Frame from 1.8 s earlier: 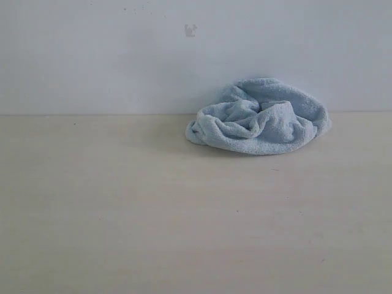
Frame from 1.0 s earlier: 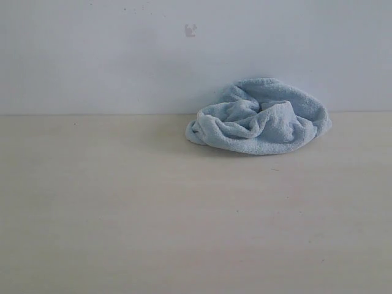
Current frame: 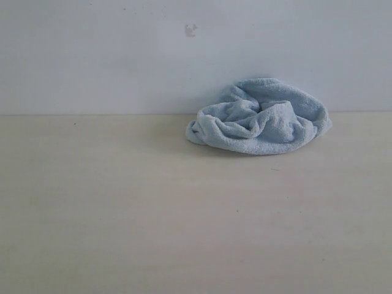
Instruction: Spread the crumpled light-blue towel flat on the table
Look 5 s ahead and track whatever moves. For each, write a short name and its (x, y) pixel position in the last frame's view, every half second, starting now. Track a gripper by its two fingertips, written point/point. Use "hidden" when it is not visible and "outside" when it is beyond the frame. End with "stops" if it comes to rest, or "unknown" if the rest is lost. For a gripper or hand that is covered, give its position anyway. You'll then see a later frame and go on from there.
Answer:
robot's right gripper: outside (313, 51)/(344, 51) (259, 89)/(279, 80) (257, 91)/(276, 79) (270, 86)/(270, 86) (270, 97)/(287, 94) (270, 126)/(282, 124) (260, 151)/(262, 151) (270, 126)/(272, 126) (272, 113)/(272, 113) (261, 145)/(261, 145)

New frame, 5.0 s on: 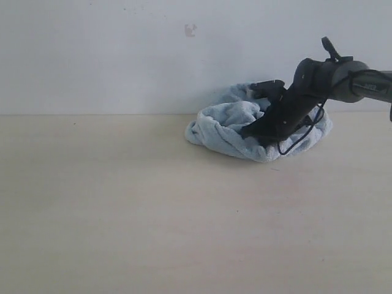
light-blue towel: (261, 124) (260, 142) (259, 153) (259, 153) (259, 153) (263, 146) (285, 130) (302, 146) (290, 193) (291, 197) (292, 200)
robot's right gripper: (261, 145)/(261, 145) (261, 175)/(261, 175) (275, 130)/(281, 128) (269, 107)/(293, 97) (260, 125)/(278, 115) (285, 93)/(285, 92) (346, 18)/(347, 17) outside outside outside outside

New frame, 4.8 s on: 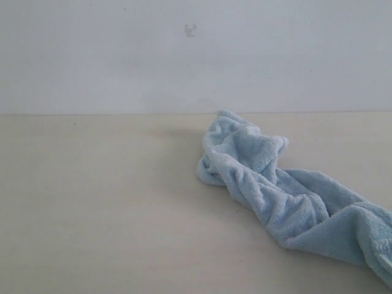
robot's left gripper: outside outside outside outside outside outside outside outside outside outside (73, 139)/(74, 139)
robot's right gripper: outside (374, 254)/outside (381, 279)/outside (383, 285)/outside outside outside outside (386, 172)/(387, 171) (386, 171)/(387, 171) (383, 168)/(384, 168) (382, 168)/(383, 167)

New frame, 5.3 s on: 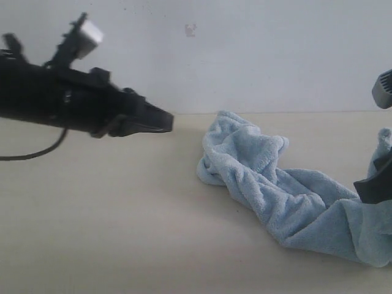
light-blue towel: (296, 197) (296, 197) (296, 197) (296, 197) (297, 198) (282, 209) (256, 224) (231, 234) (210, 243) (205, 250) (205, 250)
robot's left gripper: (168, 125)/(169, 125) (239, 123)/(263, 136) (255, 131)/(278, 150) (257, 145)/(268, 153) (220, 122)/(222, 123) (180, 150)/(182, 151) (84, 138)/(86, 139) outside outside/(29, 189) (14, 163)/(58, 169) (96, 168)/(123, 190)
robot's right gripper: (382, 167)/(383, 167) (383, 168)/(384, 168) (383, 168)/(384, 168) (383, 168)/(384, 168) (383, 174)/(384, 174) (390, 179)/(391, 178) outside outside outside outside outside

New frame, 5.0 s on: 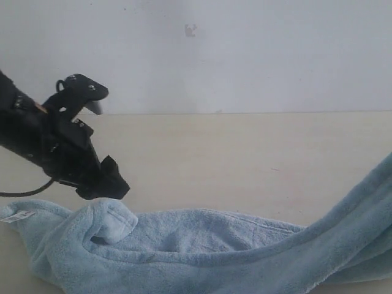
light-blue towel: (205, 250) (205, 250) (205, 249) (204, 230) (200, 208) (197, 209) (199, 225) (201, 235) (202, 239) stops
robot's left gripper: (96, 168)/(123, 190) (103, 188)/(124, 210) (109, 207)/(112, 210) (46, 138)/(48, 139) outside outside outside outside outside outside outside/(1, 151)
robot's right gripper: outside outside outside outside outside outside outside (373, 103)/outside outside outside outside

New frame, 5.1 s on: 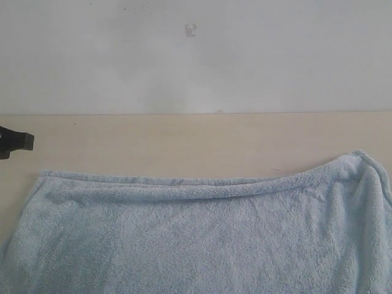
light-blue towel: (202, 239) (202, 239) (202, 239) (201, 235) (200, 231) (200, 231) (200, 231) (200, 231) (200, 231) (201, 231) (203, 228)
robot's left gripper: (2, 155)/(5, 154) (31, 161)/(34, 161) (54, 178)/(56, 178) (44, 179)/(46, 180) (42, 164)/(44, 164) (28, 128)/(30, 128) (38, 145)/(41, 145) (42, 145)/(44, 145) (45, 155)/(47, 155) stops
robot's right gripper: outside outside outside outside outside outside (364, 135)/(364, 135) (371, 150)/(372, 150) (366, 152)/(366, 152) (359, 155)/(359, 155) (359, 149)/(359, 149)

